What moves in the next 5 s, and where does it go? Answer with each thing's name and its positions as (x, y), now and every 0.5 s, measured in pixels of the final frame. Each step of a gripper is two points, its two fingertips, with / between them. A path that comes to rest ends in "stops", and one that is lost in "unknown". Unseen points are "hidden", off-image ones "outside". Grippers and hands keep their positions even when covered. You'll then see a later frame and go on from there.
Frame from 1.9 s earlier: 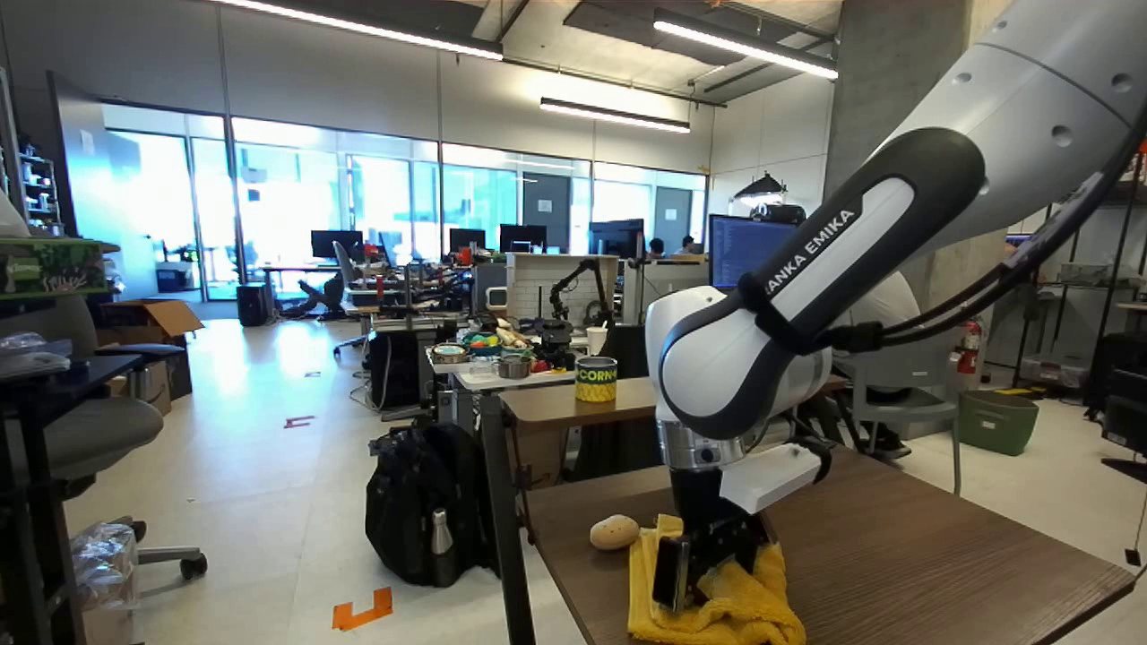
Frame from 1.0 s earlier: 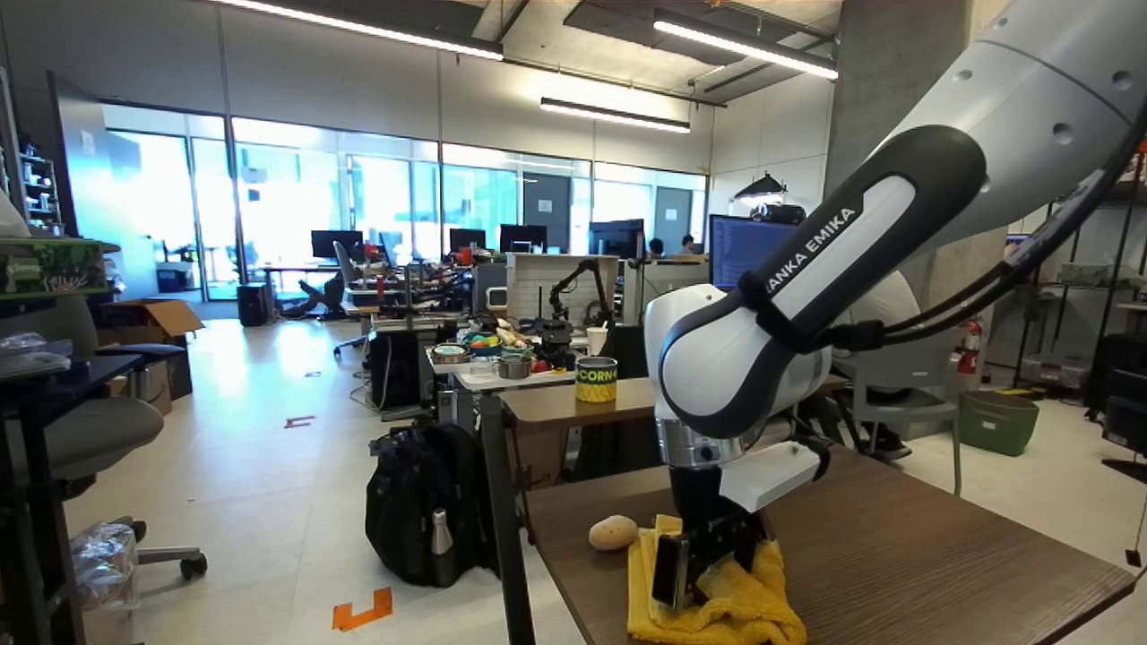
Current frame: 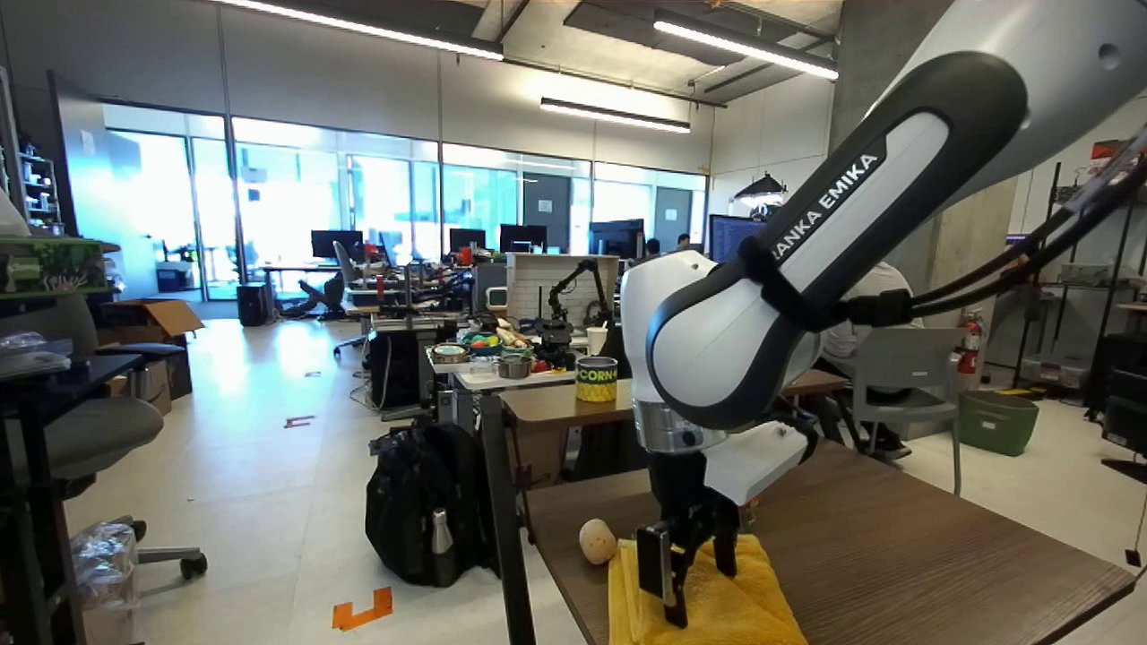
yellow towel: (703, 602) (750, 592) (808, 579) (842, 571) (904, 563) (1007, 557) (928, 557) (876, 546) (935, 518) (897, 512) (875, 497)
gripper: (726, 571)/(681, 618) (786, 593)/(736, 629) (867, 586)/(804, 601) (875, 588)/(811, 603) (924, 586)/(854, 588) (1047, 581)/(964, 566) (976, 577)/(900, 560) (903, 563)/(832, 550) (976, 540)/(904, 523) (901, 533)/(835, 515) (912, 524)/(846, 506)

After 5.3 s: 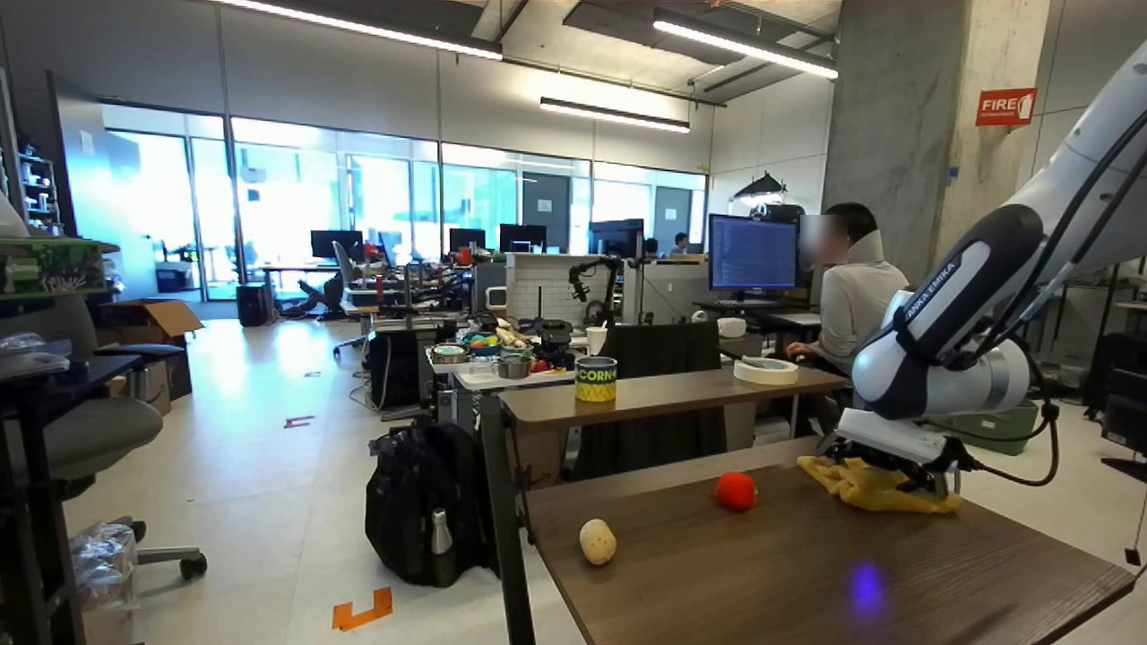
yellow towel: (878, 484) (839, 480) (852, 486) (849, 508) (820, 572) (837, 603) (894, 580) (873, 585) (791, 618) (816, 606) (925, 565)
gripper: (902, 507)/(841, 485) (843, 496)/(789, 474) (878, 505)/(816, 496) (882, 517)/(821, 518) (853, 574)/(795, 586) (833, 629)/(774, 640) (939, 592)/(873, 576) (906, 590)/(842, 581) (818, 637)/outside (822, 621)/(758, 639) (964, 571)/(895, 570)

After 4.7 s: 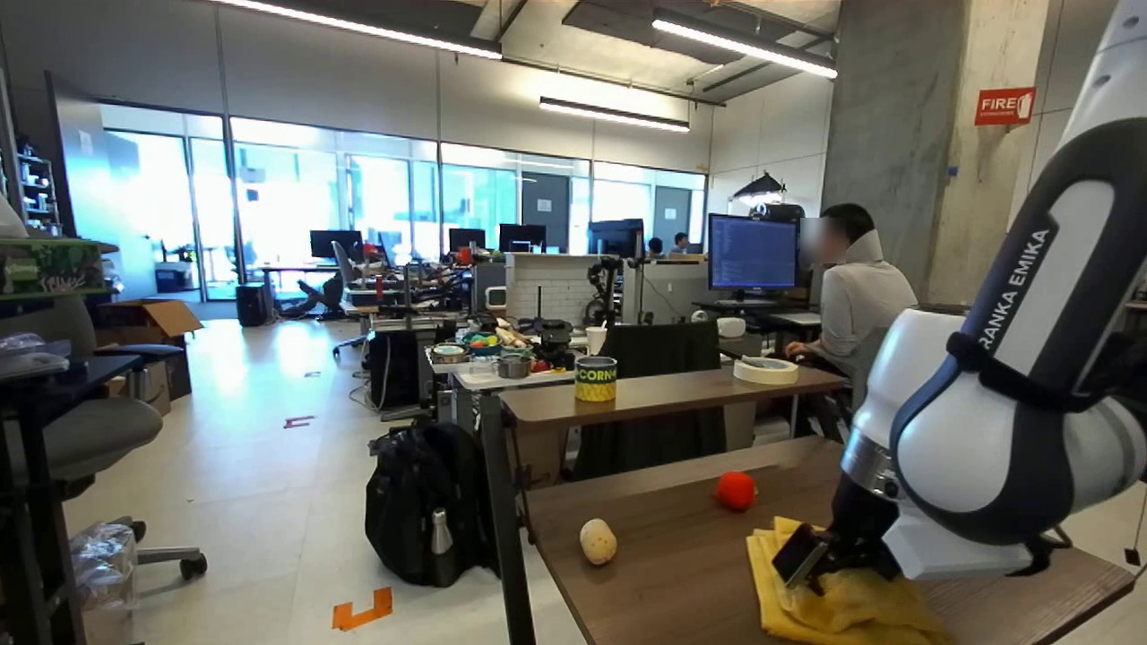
yellow towel: (846, 589) (965, 552) (953, 552) (860, 597) (779, 628) (762, 606) stops
red plush strawberry: (737, 491) (737, 491) (737, 491) (737, 491) (737, 491) (737, 491) (737, 491) (737, 491) (740, 490) (744, 490) (774, 482)
gripper: (867, 600)/(803, 608) (1001, 562)/(927, 557) (992, 563)/(919, 556) (883, 610)/(816, 619) (807, 634)/outside (784, 480)/(722, 471) (783, 439)/(727, 424) (754, 480)/(698, 464) (740, 494)/(694, 482) (739, 497)/(725, 493) (782, 481)/(782, 480)

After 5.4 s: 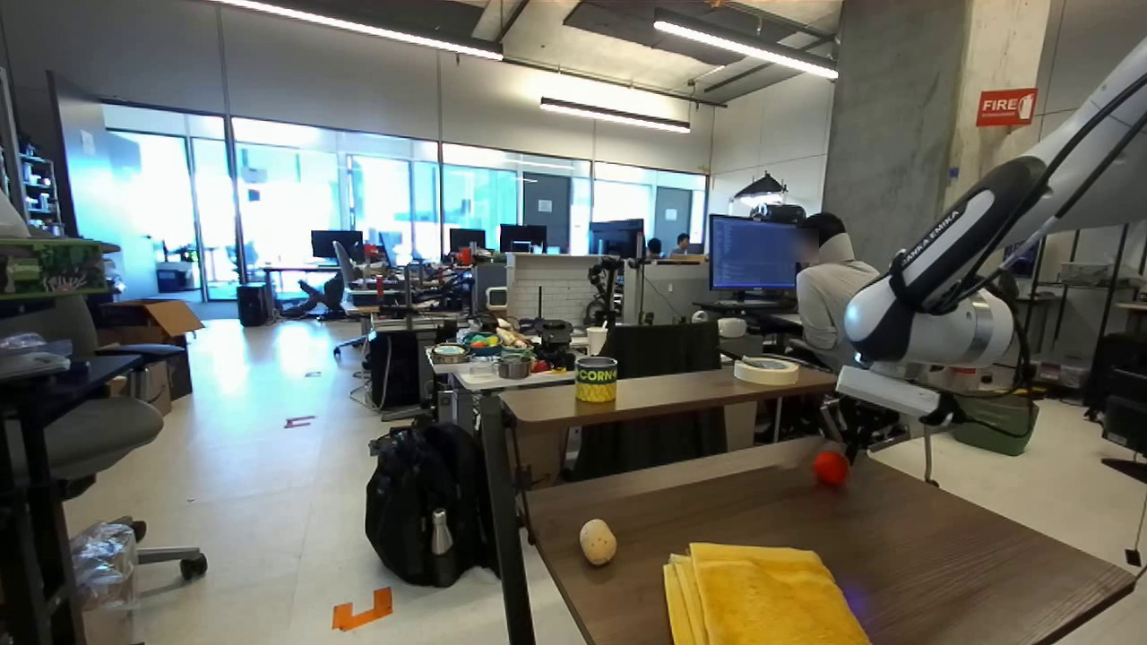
red plush strawberry: (832, 468) (839, 466) (846, 465) (857, 464) (872, 464) stops
gripper: (846, 464)/(845, 463) (885, 451)/(884, 450) (887, 458)/(868, 450) (845, 429)/(797, 406) (739, 453)/(678, 431) (716, 464)/(655, 447) (731, 488)/(679, 478) (733, 491)/(681, 482) (677, 468)/(624, 463) (649, 500)/(590, 507) (646, 533)/(588, 543)

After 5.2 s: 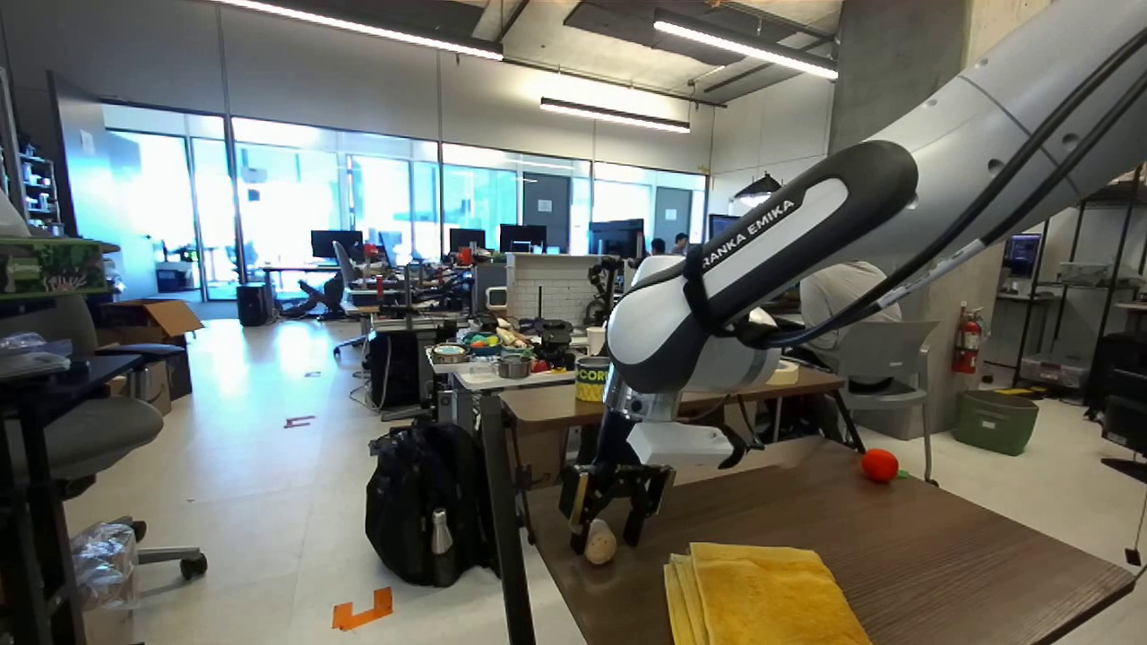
beige toy potato: (597, 541) (625, 503) (654, 465) (741, 479) (801, 447) (856, 446) (867, 448) (840, 447) (812, 446) (802, 457) (794, 470)
gripper: (629, 541)/(580, 549) (598, 523)/(582, 524) (646, 464)/(638, 464) (745, 480)/(736, 480) (798, 438)/(789, 438) (864, 440)/(852, 440) (848, 453)/(837, 452) (802, 422)/(792, 419) (812, 439)/(803, 436) (811, 459)/(791, 455) (793, 463)/(740, 452)

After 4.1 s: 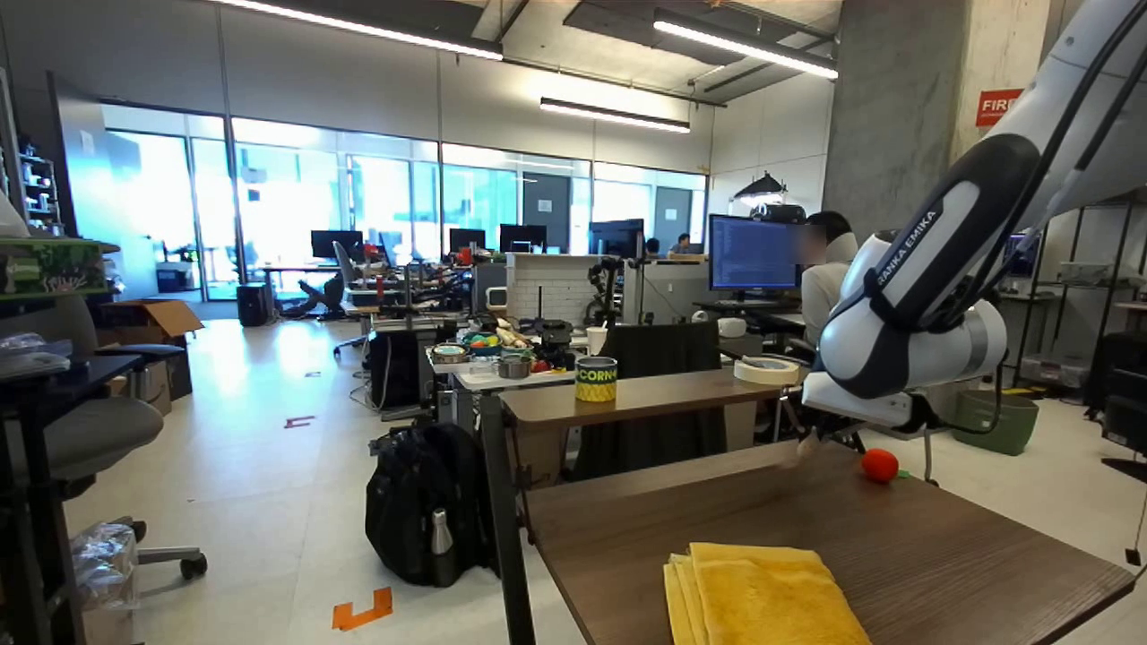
yellow towel: (762, 606) (762, 606) (762, 606) (762, 606) (762, 606) (762, 606) (762, 606) (757, 606) (751, 606) (765, 568) (741, 516)
beige toy potato: (808, 446) (801, 459) (793, 471) (792, 473) (792, 473) hidden hidden hidden hidden hidden hidden
gripper: (812, 443)/(803, 441) (810, 461)/(786, 455) (785, 462)/(727, 450) (723, 477)/(654, 466) (714, 503)/(644, 493) (727, 516)/(658, 513) (784, 551)/(716, 570) (794, 591)/(729, 615) (768, 587)/(706, 608) (795, 570)/(731, 579) (779, 524)/(718, 515)

